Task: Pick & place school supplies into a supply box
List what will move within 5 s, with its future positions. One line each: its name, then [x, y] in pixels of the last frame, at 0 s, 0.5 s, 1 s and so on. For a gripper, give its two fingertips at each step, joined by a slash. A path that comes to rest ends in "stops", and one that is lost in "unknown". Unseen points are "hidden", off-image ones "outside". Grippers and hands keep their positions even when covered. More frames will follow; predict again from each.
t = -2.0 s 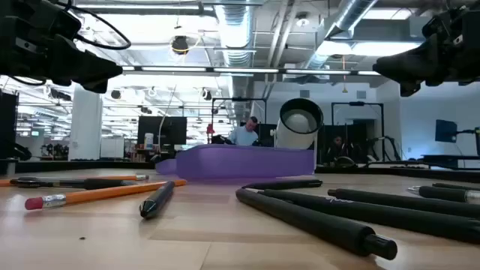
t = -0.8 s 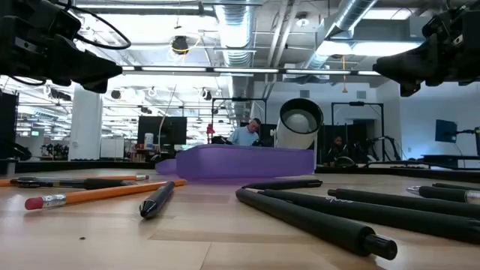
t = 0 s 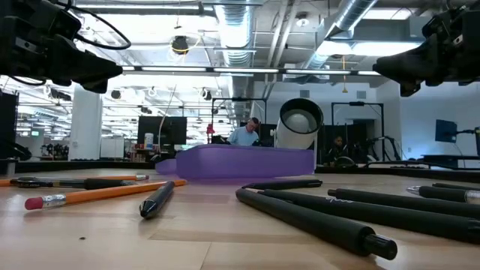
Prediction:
robot's left gripper: [122, 71]/[117, 68] [122, 71]/[117, 68] [122, 71]/[117, 68] [102, 53]/[93, 48] outside [118, 12]/[112, 7] [134, 36]/[130, 31] [179, 29]/[178, 28] [145, 126]/[145, 127] [126, 145]/[126, 146] [121, 155]/[120, 157]
robot's right gripper: [377, 64]/[373, 68] [377, 64]/[373, 68] [377, 65]/[373, 68] [377, 57]/[374, 62] [379, 29]/[376, 36] [373, 40]/[371, 46] [368, 11]/[365, 16] [355, 9]/[353, 14] [344, 34]/[343, 38] [345, 38]/[344, 43] [346, 41]/[344, 45]

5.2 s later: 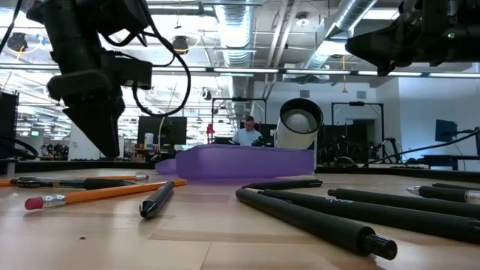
orange pencil: [71, 180] [71, 180] [71, 180] [70, 179] [62, 166] [117, 133] [198, 129] [246, 126] hidden hidden hidden
robot's left gripper: [119, 155]/[115, 158] [104, 177]/[101, 180] [90, 191]/[87, 195] [91, 192]/[91, 192] [89, 168]/[89, 168] [159, 115]/[159, 115] [247, 93]/[247, 93] [242, 130]/[243, 130] [243, 124]/[246, 121] [224, 118]/[224, 116] [178, 125]/[175, 129]
robot's right gripper: [346, 43]/[344, 47] [346, 47]/[344, 51] [346, 48]/[344, 51] [346, 48]/[344, 52] [346, 48]/[344, 52] [346, 48]/[344, 52] [346, 48]/[344, 52] [346, 52]/[344, 56] [352, 87]/[349, 91] [356, 115]/[350, 115] [307, 156]/[301, 152]

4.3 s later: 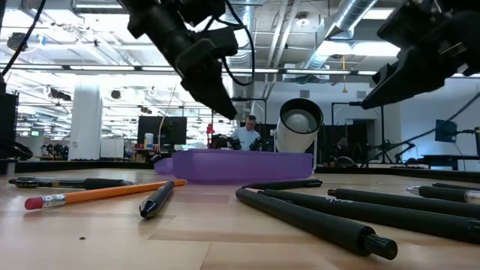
matte black pen: [283, 184] [283, 184] [283, 184] [286, 184] [303, 185] [296, 148] [278, 110] hidden hidden hidden hidden
robot's left gripper: [233, 117]/[234, 115] [198, 127]/[196, 127] [159, 116]/[155, 120] [127, 106]/[119, 109] [119, 98]/[111, 101] [120, 95]/[111, 99] [120, 94]/[113, 97] [109, 96]/[100, 99] [89, 151]/[69, 158] [95, 171]/[74, 176] [96, 170]/[74, 174]
robot's right gripper: [368, 105]/[363, 107] [316, 141]/[311, 138] [300, 164]/[293, 160] [294, 187]/[287, 182] [321, 196]/[320, 196] [317, 150]/[317, 150] [261, 115]/[261, 115] [252, 145]/[250, 141] [269, 99]/[263, 95] [312, 93]/[303, 90] [342, 94]/[332, 90]

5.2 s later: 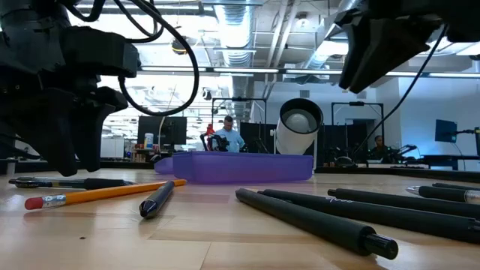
black gel pen with rubber grip: [73, 183] [71, 183] [68, 184] [77, 172] [93, 152] [152, 120] [220, 112] [241, 124] hidden hidden hidden
robot's left gripper: [95, 171]/[74, 176] [86, 195]/[70, 200] [75, 199]/[70, 200] [85, 195]/[84, 195] [103, 156]/[102, 157] [166, 112]/[166, 112] [230, 105]/[230, 105] [246, 132]/[246, 133] [243, 133]/[245, 135] [235, 135]/[237, 141] [223, 134]/[223, 142]
robot's right gripper: [355, 91]/[345, 87] [374, 97]/[365, 92] [385, 128]/[379, 121] [372, 122]/[368, 115] [365, 117]/[363, 110] [363, 115]/[361, 108] [358, 109]/[358, 103] [360, 110]/[360, 104] [359, 111]/[359, 104] [389, 143]/[386, 139] [436, 139]/[437, 143]

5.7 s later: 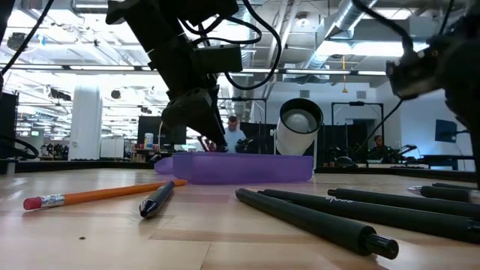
silver-tipped gel pen: [475, 197] [474, 197] [416, 187] [364, 165] [338, 139] [303, 111] [255, 110] [246, 130] hidden hidden hidden
robot's left gripper: [223, 133]/[223, 141] [223, 133]/[223, 142] [211, 139]/[210, 147] [199, 138]/[197, 148] [197, 136]/[196, 145] [174, 100]/[173, 108] [128, 72]/[126, 77] [104, 57]/[100, 59] [86, 75]/[81, 76] [24, 91]/[25, 95] outside
robot's right gripper: outside outside [385, 188]/[385, 188] [346, 180]/[346, 179] [342, 163]/[342, 162] [293, 112]/[293, 111] [250, 107]/[250, 107] [242, 132]/[242, 131] [243, 141]/[243, 136] [239, 119]/[239, 114] [238, 108]/[236, 104]

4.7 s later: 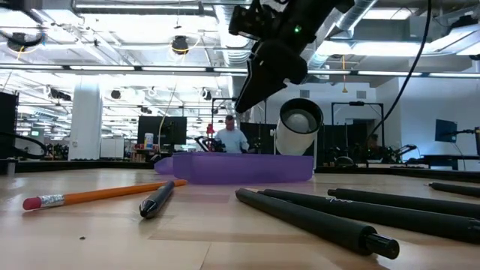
orange pencil: hidden hidden hidden hidden hidden hidden hidden [1, 179] [51, 189] stops
robot's left gripper: outside outside outside outside outside outside outside outside outside [23, 168]/[11, 177] [61, 147]/[47, 151]
robot's right gripper: [239, 111]/[238, 107] [235, 104]/[232, 100] [230, 82]/[224, 79] [237, 89]/[231, 85] [238, 89]/[232, 86] [238, 89]/[232, 86] [242, 90]/[236, 88] [242, 91]/[236, 88] [242, 91]/[236, 88] [238, 81]/[231, 78] [243, 82]/[236, 79]

